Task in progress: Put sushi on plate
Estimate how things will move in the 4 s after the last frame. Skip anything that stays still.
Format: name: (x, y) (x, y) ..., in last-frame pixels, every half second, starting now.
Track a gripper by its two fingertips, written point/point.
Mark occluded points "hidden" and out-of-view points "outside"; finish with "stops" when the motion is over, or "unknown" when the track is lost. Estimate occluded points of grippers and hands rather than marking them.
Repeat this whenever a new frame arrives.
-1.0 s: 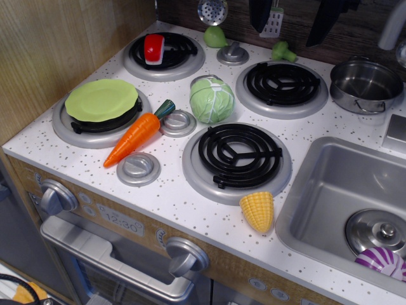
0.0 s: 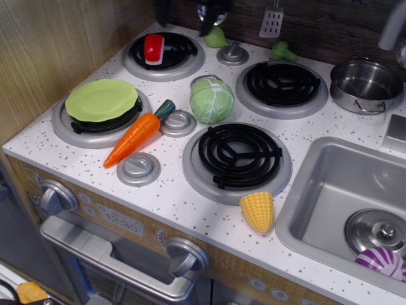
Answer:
red and white sushi: (154, 49) (154, 49) (155, 49) (148, 49) (141, 48) (125, 49) (108, 55) (106, 60) (99, 85)
black robot gripper: (162, 25)/(204, 36) (142, 41)/(175, 48) (143, 61)/(168, 62) (137, 58)/(159, 60) (130, 56)/(152, 57) (112, 58)/(137, 60) (95, 65)/(122, 67) (93, 64)/(123, 67) (87, 64)/(127, 67)

